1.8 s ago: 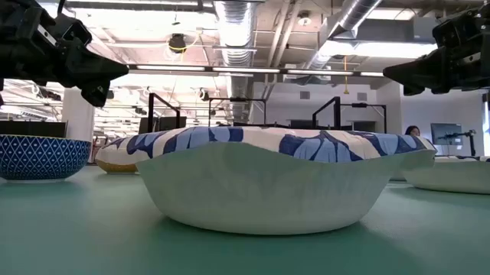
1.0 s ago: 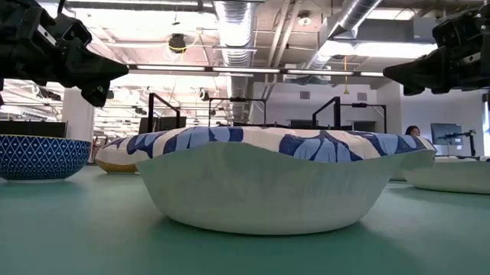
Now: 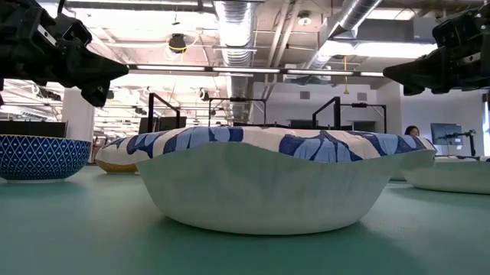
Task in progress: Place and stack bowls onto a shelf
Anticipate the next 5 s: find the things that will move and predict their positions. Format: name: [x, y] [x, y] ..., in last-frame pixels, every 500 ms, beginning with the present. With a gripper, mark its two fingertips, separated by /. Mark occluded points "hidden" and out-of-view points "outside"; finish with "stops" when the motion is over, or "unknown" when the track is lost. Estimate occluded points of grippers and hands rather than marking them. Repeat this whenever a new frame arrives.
robot's left gripper: [126, 72]/[126, 72] [126, 72]/[126, 72] [126, 72]/[126, 72] [135, 58]/[135, 58] [120, 62]/[120, 62] [133, 40]/[133, 39] [168, 44]/[171, 35] [189, 43]/[193, 35] [189, 53]/[193, 44] [187, 55]/[191, 47] [174, 72]/[176, 66]
robot's right gripper: [385, 75]/[383, 76] [385, 75]/[383, 76] [379, 63]/[378, 65] [376, 67]/[375, 70] [362, 39]/[362, 51] [338, 66]/[344, 77] [355, 79]/[365, 85] [398, 94]/[412, 98] [364, 115]/[377, 123] [316, 147]/[331, 156] [270, 157]/[283, 165]

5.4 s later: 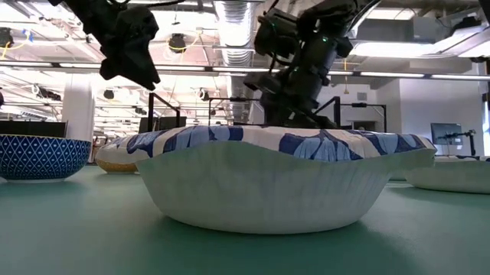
orange bowl with blue interior: [121, 159] [121, 159] [121, 159] [121, 159] [121, 159] [121, 159] [121, 159] [121, 159] [122, 158] [126, 132] [142, 74]
robot's left gripper: [155, 89]/[159, 83] [153, 90]/[158, 85] [173, 107]/[178, 102] [180, 133]/[186, 128] [105, 116]/[109, 116] [105, 98]/[113, 98] [100, 119]/[116, 121] [81, 149]/[101, 154] [88, 163]/[99, 167] [92, 146]/[94, 147] [127, 79]/[127, 78]
robot's right gripper: [263, 149]/[276, 156] [286, 146]/[298, 151] [301, 114]/[311, 121] [314, 109]/[323, 114] [323, 112]/[331, 117] [309, 108]/[318, 113] [308, 107]/[318, 112] [310, 109]/[319, 113] stops

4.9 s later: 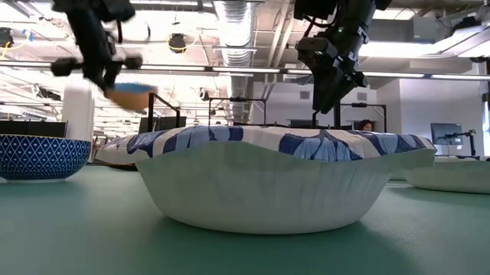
orange bowl with blue interior: [130, 96] [181, 44] [209, 77] hidden hidden hidden hidden hidden hidden hidden hidden
robot's left gripper: [114, 95]/[114, 95] [171, 37]/[172, 37] [199, 82]/[200, 82] [198, 131]/[198, 131] [192, 135]/[194, 135] [189, 132]/[196, 134] [193, 91]/[200, 92] [192, 61]/[197, 57] [178, 81]/[180, 76] [178, 82]/[180, 79] [185, 79]/[187, 75]
robot's right gripper: [313, 110]/[321, 114] [310, 103]/[317, 107] [315, 77]/[323, 82] [327, 74]/[336, 79] [329, 74]/[339, 79] [328, 74]/[337, 78] [317, 68]/[327, 74] [276, 98]/[287, 105] [236, 136]/[249, 145] [245, 163]/[249, 165] [239, 125]/[241, 126]

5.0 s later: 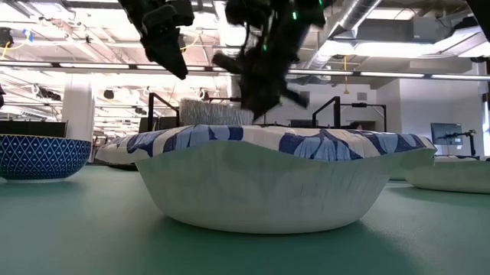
gray patterned bowl with red interior: [216, 121] [224, 81] [231, 72] [224, 64] [219, 69] [212, 89] [210, 109] [201, 125] [200, 128] [196, 131] [195, 132]
robot's left gripper: [185, 79]/[187, 75] [203, 64]/[206, 59] [208, 56]/[212, 48] [214, 62]/[218, 55] [213, 68]/[213, 68] [202, 90]/[203, 90] [207, 114]/[208, 114] [199, 128]/[199, 128] [199, 130]/[200, 129] [192, 125]/[196, 124] [202, 104]/[206, 103]
robot's right gripper: [239, 125]/[241, 126] [244, 70]/[246, 70] [250, 68]/[252, 68] [240, 49]/[242, 49] [230, 47]/[238, 46] [245, 32]/[258, 35] [283, 31]/[296, 32] [290, 36]/[304, 36] [289, 37]/[303, 37] [292, 41]/[305, 41] [282, 48]/[295, 51]

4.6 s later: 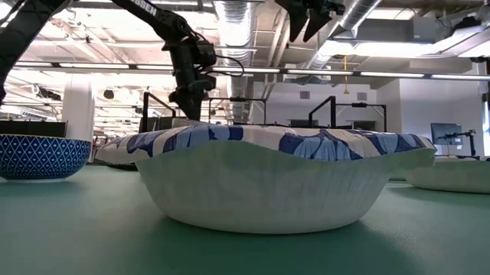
robot's left gripper: [194, 122]/[198, 122] [204, 92]/[207, 91] [175, 53]/[177, 50] [124, 53]/[126, 47] [119, 70]/[122, 64] [118, 60]/[122, 53] [116, 56]/[118, 49] [73, 63]/[72, 57] [61, 69]/[58, 65] [65, 70]/[62, 67] [65, 70]/[63, 67]
robot's right gripper: [292, 42]/[305, 42] [273, 51]/[286, 56] [215, 73]/[232, 84] [147, 73]/[166, 94] [130, 86]/[151, 109] [125, 85]/[148, 106] [116, 118]/[142, 138] [102, 154]/[123, 172] [112, 166]/[112, 166] [97, 131]/[99, 133] [96, 114]/[117, 138]

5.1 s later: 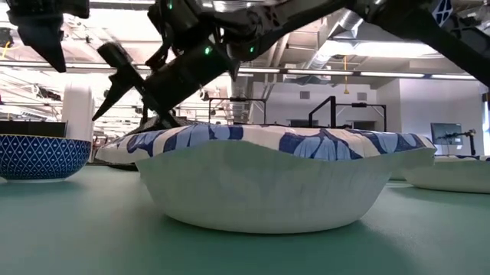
blue diamond-patterned bowl: [35, 158] [35, 158] [35, 158] [35, 158] [35, 158] [33, 158] [32, 158] [44, 157] [108, 78] [146, 88] [183, 98]
robot's left gripper: [65, 70]/[64, 67] [69, 73]/[69, 70] [68, 76]/[68, 73] [71, 77]/[71, 75] [59, 132]/[60, 132] [42, 159]/[44, 159] [53, 147]/[55, 144] [49, 154]/[49, 154] [112, 93]/[112, 92] [167, 49]/[167, 49] [196, 80]/[196, 80]
robot's right gripper: [97, 116]/[118, 140] [90, 129]/[108, 151] [113, 162]/[123, 170] [144, 159]/[145, 160] [169, 98]/[171, 100] [171, 71]/[173, 73] [171, 68]/[173, 70] [181, 60]/[183, 62] [262, 51]/[263, 52] [263, 82]/[264, 83] [300, 34]/[301, 35]

